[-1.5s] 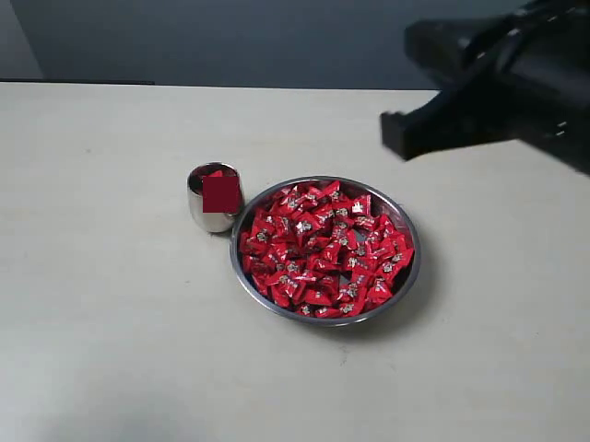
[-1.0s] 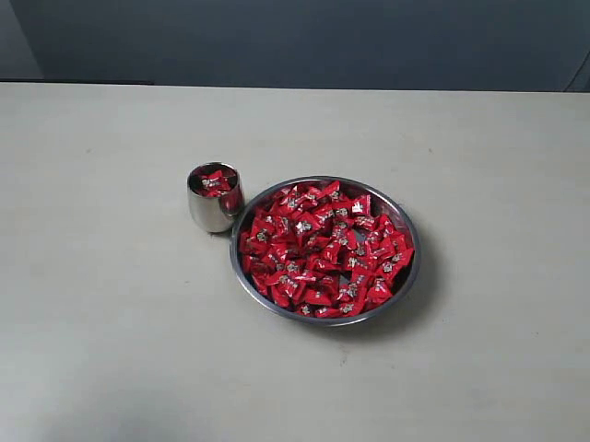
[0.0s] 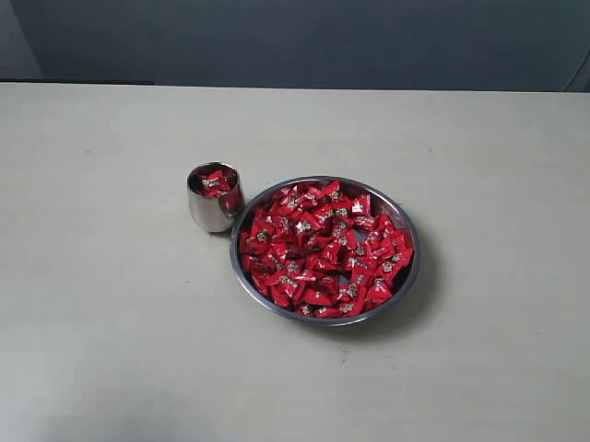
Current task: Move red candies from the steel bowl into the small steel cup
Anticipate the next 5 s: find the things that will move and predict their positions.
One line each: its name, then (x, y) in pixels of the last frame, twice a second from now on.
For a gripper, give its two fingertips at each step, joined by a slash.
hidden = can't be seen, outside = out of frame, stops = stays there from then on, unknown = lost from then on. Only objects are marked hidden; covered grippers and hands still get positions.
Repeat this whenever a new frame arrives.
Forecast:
robot's right gripper: outside outside outside (566, 46)/(566, 46) (492, 121)/(492, 121) (443, 178)/(443, 178) (415, 197)/(415, 197) (377, 218)/(377, 218) (363, 213)/(363, 213) (349, 228)/(349, 228) (327, 247)/(344, 241)

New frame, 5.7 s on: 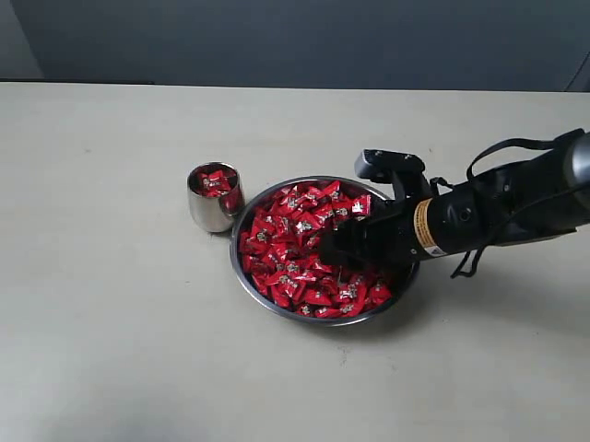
red wrapped candy: (317, 243) (313, 241) hidden hidden hidden (320, 151) (272, 151) (215, 152) (209, 159) (209, 168) (210, 176)
robot's right gripper: (320, 256)/(349, 254) (310, 247)/(338, 246) (314, 252)/(325, 253) (317, 239)/(328, 239) (325, 223)/(336, 222) (322, 173)/(334, 170) (266, 135)/(276, 128) (211, 160)/(220, 150) (209, 177)/(218, 168) (205, 177)/(214, 168) (207, 169)/(217, 160)

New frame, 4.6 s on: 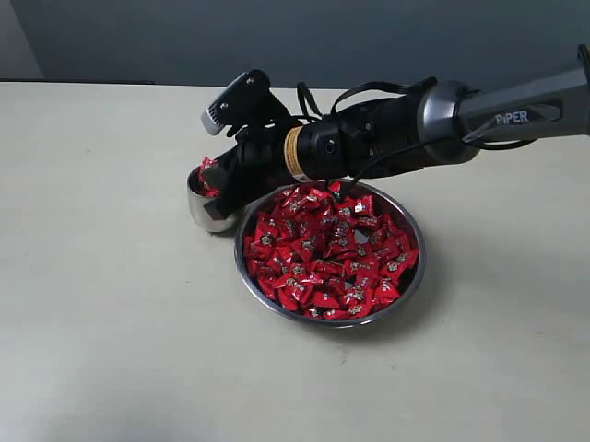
red wrapped candy: (209, 169) (211, 177) (214, 181) stops
robot's right gripper: (205, 177)/(214, 168) (203, 172)/(221, 156) (212, 167)/(219, 162) (244, 132)/(244, 132) (351, 173)/(351, 173) (385, 211)/(385, 211) (381, 217)/(381, 217) (364, 227)/(364, 227) (364, 219)/(365, 219) (340, 203)/(340, 203) (293, 231)/(315, 223)

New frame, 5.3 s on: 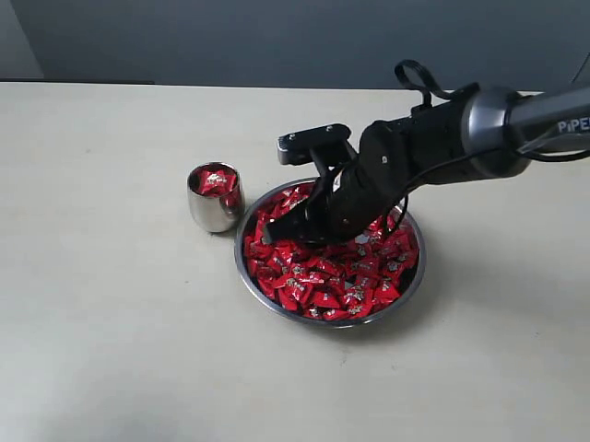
red wrapped candy: (288, 252) (288, 252) (288, 252) (288, 252) hidden hidden hidden hidden (249, 142) (224, 156) (204, 165)
robot's right gripper: (295, 245)/(317, 238) (282, 251)/(304, 242) (276, 248)/(307, 234) (285, 248)/(316, 234) (286, 255)/(317, 242) (286, 255)/(316, 242) (294, 250)/(308, 244) (289, 198)/(303, 192) (265, 144)/(279, 136) (204, 151)/(216, 142) (192, 176)/(202, 166)

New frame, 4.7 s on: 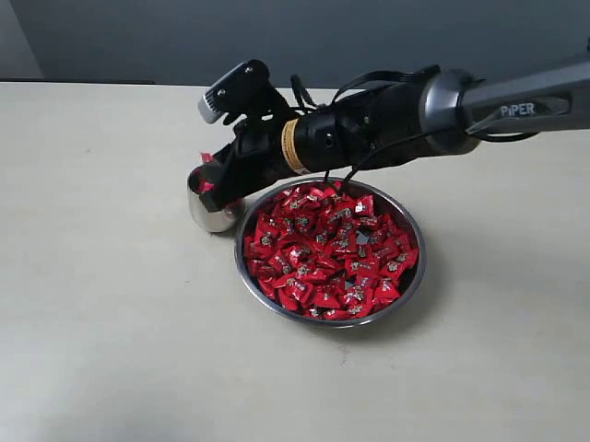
red wrapped candy: (207, 165) (202, 166) (198, 170) (201, 179) stops
robot's right gripper: (201, 174)/(211, 164) (192, 182)/(202, 173) (191, 178)/(204, 167) (194, 176)/(215, 160) (198, 123)/(211, 115) (298, 131)/(298, 131) (373, 181)/(373, 181) (349, 215)/(349, 215) (343, 243)/(343, 243) (303, 283)/(322, 261) (308, 277)/(328, 255)

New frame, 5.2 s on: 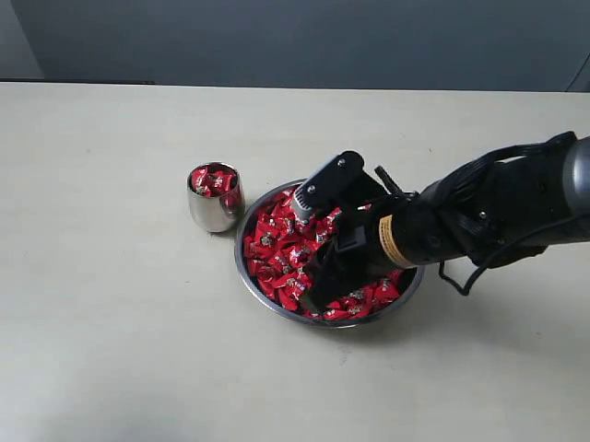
red wrapped candy: hidden hidden hidden (316, 268) (330, 195) (304, 138) (241, 131) (210, 154) (204, 162) (204, 172) (205, 174)
robot's right gripper: (304, 275)/(324, 254) (303, 284)/(322, 264) (309, 280)/(318, 270) (321, 262)/(322, 261) (331, 194)/(331, 194) (306, 134)/(307, 134) (244, 127)/(244, 127) (212, 152)/(212, 152) (206, 159)/(206, 159) (208, 173)/(208, 173) (211, 175)/(211, 175)

